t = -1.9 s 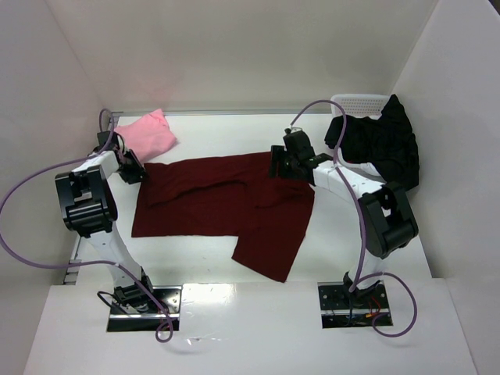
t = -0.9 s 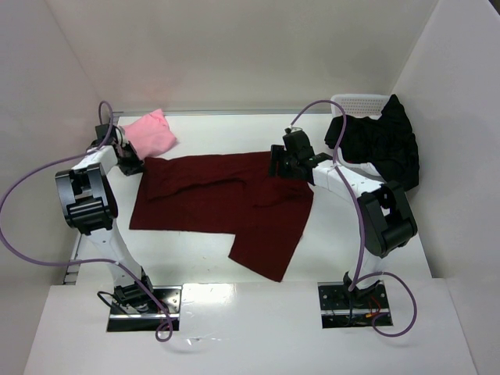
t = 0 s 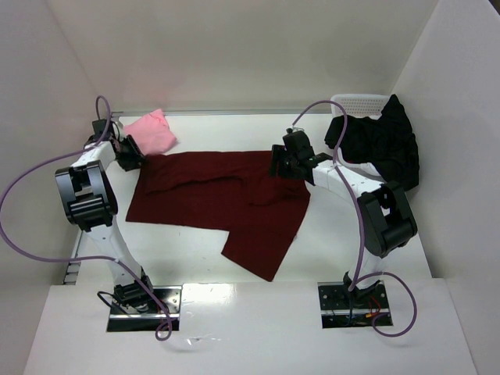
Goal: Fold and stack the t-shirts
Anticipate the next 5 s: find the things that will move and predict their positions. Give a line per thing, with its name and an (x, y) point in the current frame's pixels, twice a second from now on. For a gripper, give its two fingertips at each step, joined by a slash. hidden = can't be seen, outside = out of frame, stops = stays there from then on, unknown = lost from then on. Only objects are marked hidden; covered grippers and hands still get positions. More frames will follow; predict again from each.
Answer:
dark red t-shirt: (229, 199) (229, 199) (229, 199) (230, 199) (247, 198) stops
left gripper: (141, 166)/(146, 161) (129, 166)/(143, 157) (131, 180)/(146, 168) (130, 178)/(146, 167) (131, 180)/(148, 169) (140, 202)/(157, 187) (140, 232)/(155, 207) (141, 240)/(152, 213) (144, 235)/(149, 224) (146, 233)/(149, 229) (145, 226)/(148, 223)
right gripper: (270, 175)/(283, 177) (277, 197)/(290, 199) (284, 208)/(291, 209) (288, 205)/(291, 206) (307, 194)/(313, 198) (302, 188)/(320, 199) (302, 205)/(320, 222) (301, 215)/(318, 235) (290, 231)/(310, 249) (285, 240)/(306, 256) (282, 247)/(304, 262)

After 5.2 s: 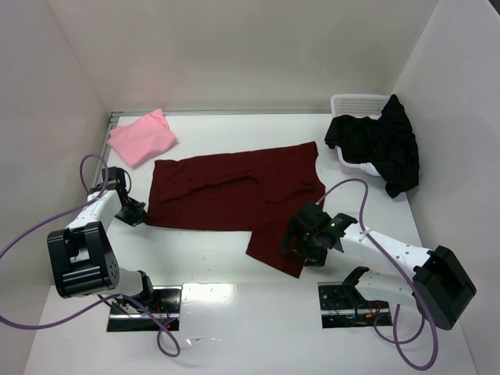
dark red t-shirt: (247, 198) (247, 197) (247, 196) (245, 190) (241, 178) (238, 175) (237, 174) (243, 168) stops
left gripper: (144, 222)/(147, 220) (144, 218)/(147, 216) (145, 213)/(148, 210) (143, 200)/(146, 197) (141, 178)/(143, 176) (143, 172)/(146, 169) (143, 175)/(148, 170) (140, 165)/(151, 155) (156, 154)/(170, 142) (165, 149)/(180, 138) (171, 154)/(189, 145)
right gripper: (281, 251)/(303, 265) (283, 255)/(304, 266) (287, 260)/(299, 267) (293, 236)/(297, 239) (300, 182)/(303, 184) (296, 160)/(299, 162) (297, 156)/(300, 158) (297, 142)/(301, 144) (294, 131)/(297, 133) (290, 133)/(298, 138) (280, 147)/(290, 153)

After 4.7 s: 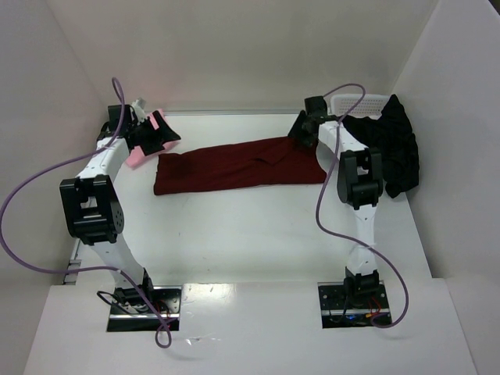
dark red t-shirt: (246, 164) (243, 165) (243, 165) (243, 163) (243, 162) (243, 162) (243, 162) (244, 164) (242, 185) (248, 198) (248, 197)
left gripper: (165, 149)/(180, 138) (175, 157)/(194, 149) (172, 164)/(192, 157) (171, 166)/(191, 158) (170, 160)/(189, 157) (171, 157)/(187, 162) (179, 167)/(194, 177) (189, 173)/(205, 186) (197, 202)/(223, 217) (216, 221)/(245, 239) (219, 222)/(249, 237)
right gripper: (288, 136)/(298, 143) (275, 154)/(285, 159) (273, 154)/(278, 157) (263, 134)/(272, 140) (260, 120)/(273, 128) (273, 120)/(289, 130) (289, 127)/(308, 138) (295, 139)/(312, 149) (294, 163)/(312, 174) (281, 165)/(299, 175) (267, 154)/(285, 164)

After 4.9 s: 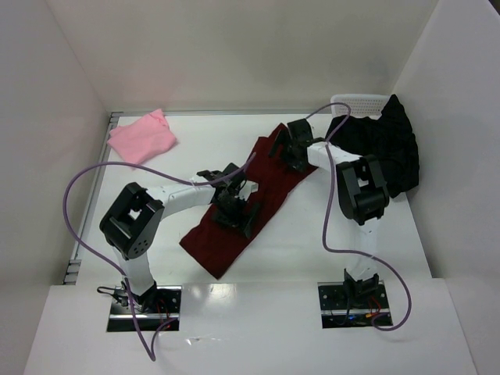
left gripper: (218, 222)/(248, 237) (222, 222)/(254, 237) (224, 221)/(255, 234) (225, 220)/(254, 230) (217, 225)/(245, 233) (219, 236)/(247, 245) (221, 238)/(249, 248) (212, 219)/(240, 225) (205, 208)/(233, 209) (203, 206)/(232, 206) (196, 211)/(227, 210)
right gripper: (270, 155)/(287, 166) (252, 142)/(270, 151) (246, 135)/(264, 144) (241, 129)/(260, 136) (244, 129)/(262, 136) (245, 143)/(262, 148) (241, 138)/(259, 144) (250, 125)/(269, 131) (267, 148)/(287, 155) (281, 172)/(302, 184) (282, 191)/(304, 205)

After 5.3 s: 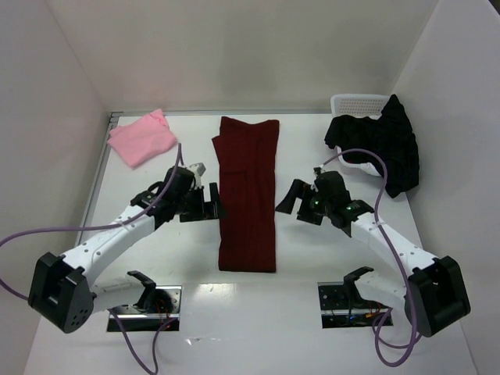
dark red t-shirt: (247, 194) (247, 194) (247, 194) (247, 194) (247, 194) (247, 192) (248, 176) (248, 168) (248, 164) stops
left gripper: (190, 220)/(223, 217) (208, 247)/(231, 241) (209, 265)/(227, 258) (214, 267)/(225, 262) (219, 265)/(222, 262) (222, 257)/(225, 255) (221, 216)/(224, 215) (224, 188)/(227, 186) (218, 167)/(224, 164) (205, 160)/(220, 154) (226, 175)/(235, 172)
right gripper: (276, 209)/(298, 219) (267, 243)/(284, 250) (264, 259)/(280, 264) (268, 264)/(279, 268) (271, 264)/(274, 266) (270, 259)/(274, 261) (271, 216)/(274, 218) (267, 184)/(270, 186) (263, 159)/(270, 163) (264, 146)/(278, 155) (273, 168)/(281, 174)

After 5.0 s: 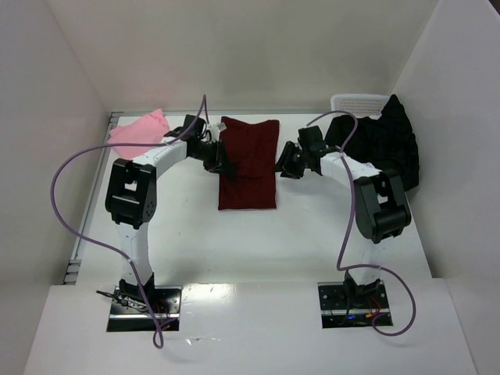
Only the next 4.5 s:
dark red t-shirt: (248, 164) (248, 164) (248, 164) (248, 164) (248, 164) (248, 165) (248, 166) (248, 173) (248, 183) (248, 185)
left gripper: (228, 176)/(236, 173) (223, 167)/(230, 165) (212, 160)/(226, 156) (210, 197)/(224, 190) (216, 209)/(224, 203) (218, 211)/(223, 207) (218, 212)/(222, 209) (217, 217)/(220, 215) (213, 217)/(216, 215) (214, 194)/(217, 193)
right gripper: (274, 170)/(281, 176) (274, 162)/(283, 169) (273, 173)/(285, 181) (263, 199)/(277, 204) (269, 205)/(279, 210) (271, 208)/(279, 211) (273, 209)/(278, 212) (274, 216)/(277, 217) (273, 217)/(277, 219) (276, 195)/(280, 198)

